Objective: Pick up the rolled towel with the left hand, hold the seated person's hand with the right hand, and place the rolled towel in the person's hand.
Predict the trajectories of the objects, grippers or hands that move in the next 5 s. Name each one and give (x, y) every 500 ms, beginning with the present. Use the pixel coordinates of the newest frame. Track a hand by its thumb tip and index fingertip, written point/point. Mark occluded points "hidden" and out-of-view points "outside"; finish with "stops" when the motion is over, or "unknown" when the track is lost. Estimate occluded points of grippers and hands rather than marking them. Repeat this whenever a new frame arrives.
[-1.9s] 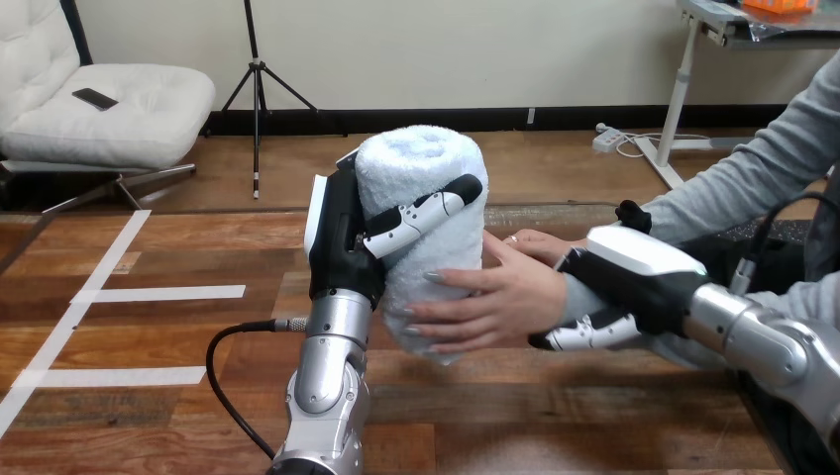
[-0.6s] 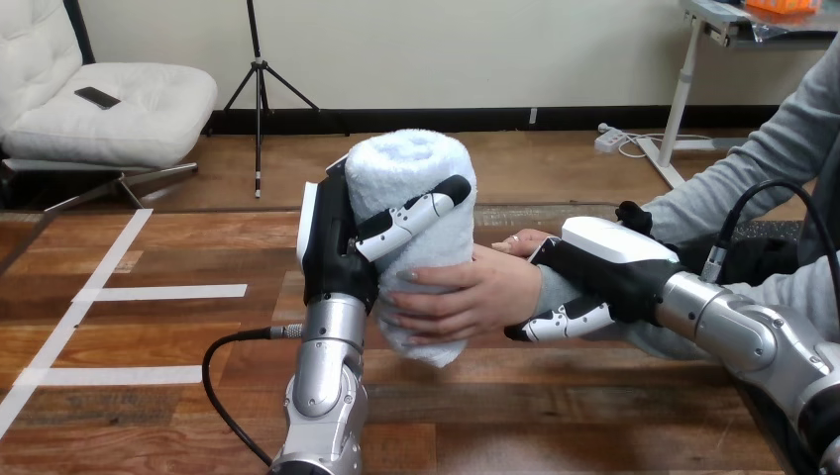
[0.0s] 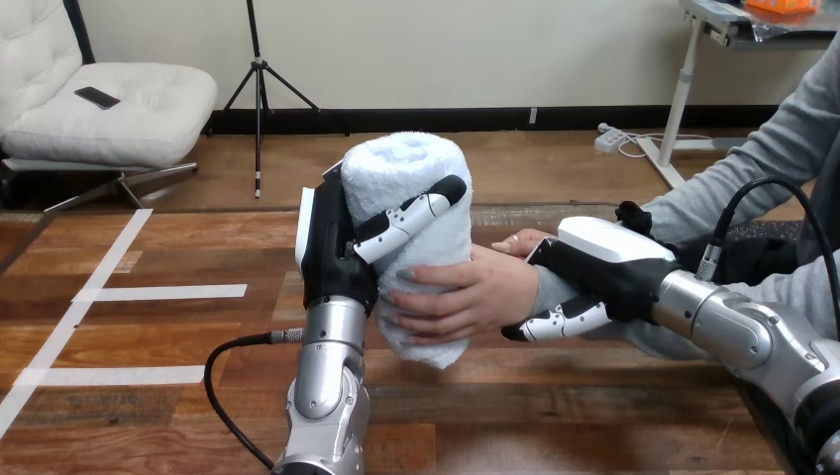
rolled light blue towel: (411, 247) (412, 247) (413, 248) (418, 248) (431, 247) (437, 244) (440, 240) (442, 239) (444, 243) (443, 245) (437, 240)
left robot hand: (461, 184)/(420, 159) (461, 184)/(421, 159) (462, 184)/(421, 159) (466, 184)/(426, 153) (475, 184)/(439, 139) (458, 167)/(436, 126) (421, 140)/(425, 114) (407, 137)/(426, 113) (401, 134)/(423, 111) (395, 132)/(416, 105) (380, 133)/(405, 94)
right robot hand: (504, 332)/(524, 279) (505, 332)/(524, 279) (505, 333)/(524, 279) (507, 334)/(525, 280) (510, 336)/(529, 282) (511, 334)/(530, 279) (509, 327)/(528, 273) (508, 320)/(521, 269) (510, 321)/(516, 268) (511, 319)/(511, 264) (515, 304)/(502, 250)
human hand on the left: (455, 244)/(399, 273) (456, 244)/(400, 273) (457, 244)/(401, 273) (462, 244)/(405, 272) (471, 245)/(414, 271) (477, 243)/(420, 264) (479, 240)/(423, 256) (481, 238)/(423, 261) (482, 241)/(423, 268) (480, 242)/(420, 273) (477, 237)/(417, 271)

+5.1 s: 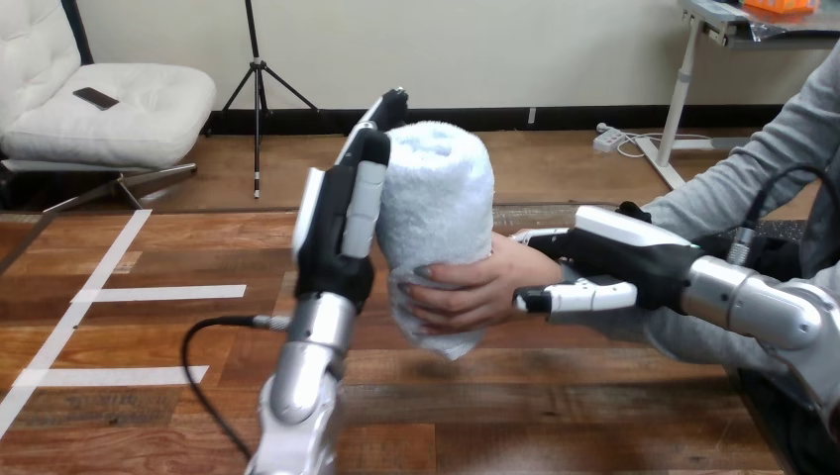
rolled light blue towel: (436, 239) (432, 245) (440, 255) (445, 253) (456, 252) (467, 251) (478, 249) (489, 249) (500, 249) (503, 254) (501, 267)
left robot hand: (377, 134)/(402, 92) (345, 163)/(375, 109) (289, 217)/(332, 146) (255, 256)/(307, 175) (233, 277)/(294, 175) (212, 298)/(282, 175) (190, 319)/(269, 176) (191, 322)/(275, 169) (193, 324)/(280, 164) stops
right robot hand: (516, 300)/(500, 247) (535, 289)/(501, 241) (566, 277)/(522, 219) (592, 251)/(545, 180) (637, 255)/(561, 156) (683, 258)/(577, 133) (728, 262)/(593, 109) (714, 273)/(570, 130) (701, 281)/(549, 148) stops
human hand on the left: (476, 235)/(416, 270) (476, 240)/(417, 282) (484, 251)/(424, 290) (490, 248)/(428, 287) (499, 247)/(438, 284) (509, 246)/(448, 280) (518, 245)/(458, 277) (529, 245)/(470, 275) (541, 244)/(482, 273) (543, 250)/(484, 277) (541, 261)/(481, 290)
human hand on the right: (500, 241)/(508, 265) (500, 241)/(508, 265) (501, 243)/(509, 265) (507, 240)/(512, 264) (512, 239)/(517, 263) (517, 238)/(522, 263) (522, 237)/(528, 262) (533, 239)/(538, 264) (542, 240)/(547, 265) (545, 242)/(550, 267) (546, 245)/(552, 270)

